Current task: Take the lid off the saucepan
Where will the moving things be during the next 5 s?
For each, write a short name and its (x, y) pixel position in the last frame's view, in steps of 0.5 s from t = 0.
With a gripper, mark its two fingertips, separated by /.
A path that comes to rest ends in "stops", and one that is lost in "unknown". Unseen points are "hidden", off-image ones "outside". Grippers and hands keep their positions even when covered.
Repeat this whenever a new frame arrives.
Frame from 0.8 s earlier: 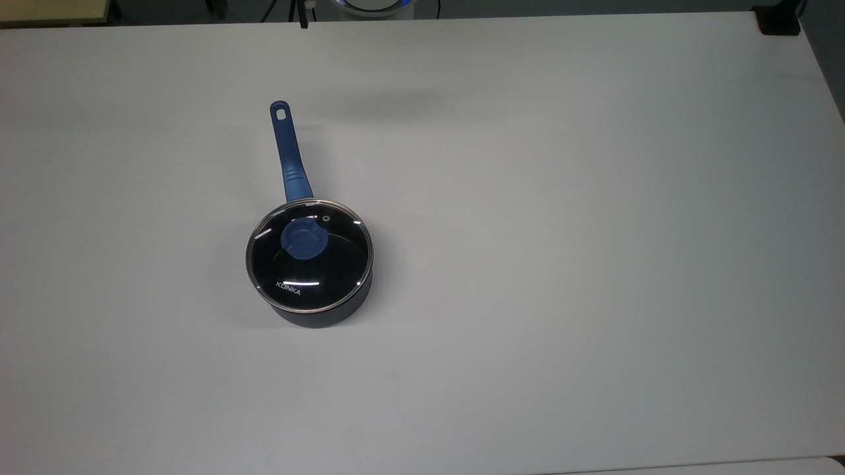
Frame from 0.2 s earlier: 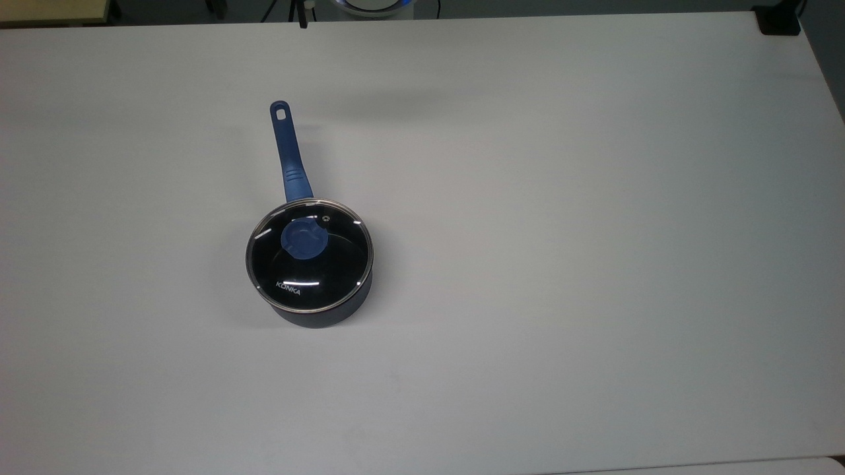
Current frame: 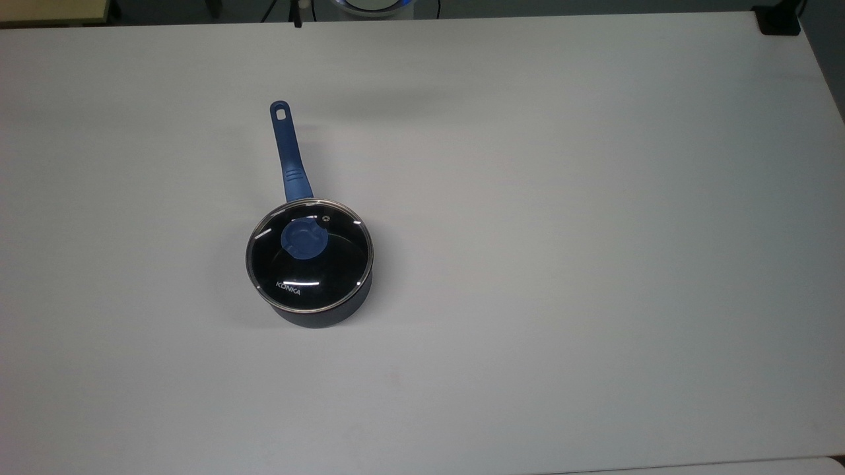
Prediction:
glass lid with blue knob: (309, 253) (309, 253) (309, 253) (309, 253) (309, 253) (309, 255) (309, 256) (301, 240) (269, 150) (202, 64) (159, 42)
gripper: (220, 15)/(295, 23) (220, 54)/(294, 65) (245, 134)/(311, 155) (288, 208)/(340, 243) (288, 224)/(335, 261) (288, 233)/(328, 265) (288, 237)/(322, 264) (283, 227)/(319, 254) (242, 130)/(286, 151) (169, 41)/(217, 45) (124, 34)/(167, 28)

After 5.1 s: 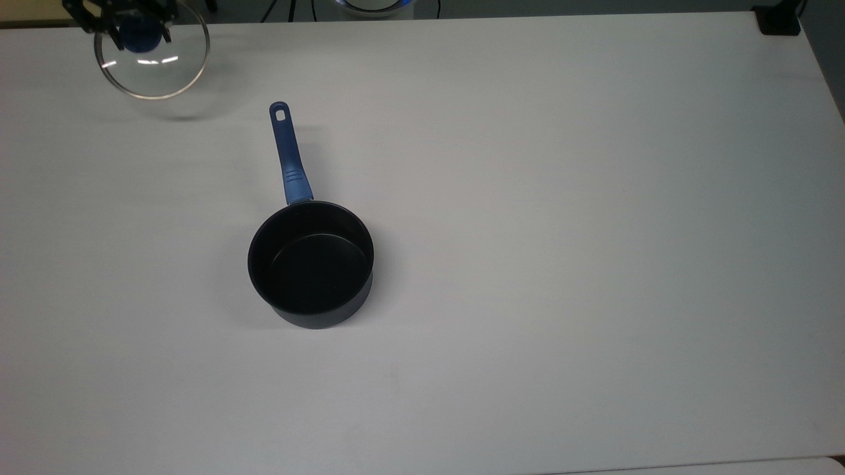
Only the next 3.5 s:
glass lid with blue knob: (150, 46) (176, 108) (198, 136) stops
gripper: (126, 49)/(168, 42) (153, 111)/(193, 104) (177, 136)/(215, 131) (161, 123)/(217, 118) (127, 38)/(188, 49) (201, 5)/(263, 24) (210, 18)/(284, 31) (208, 19)/(283, 31)

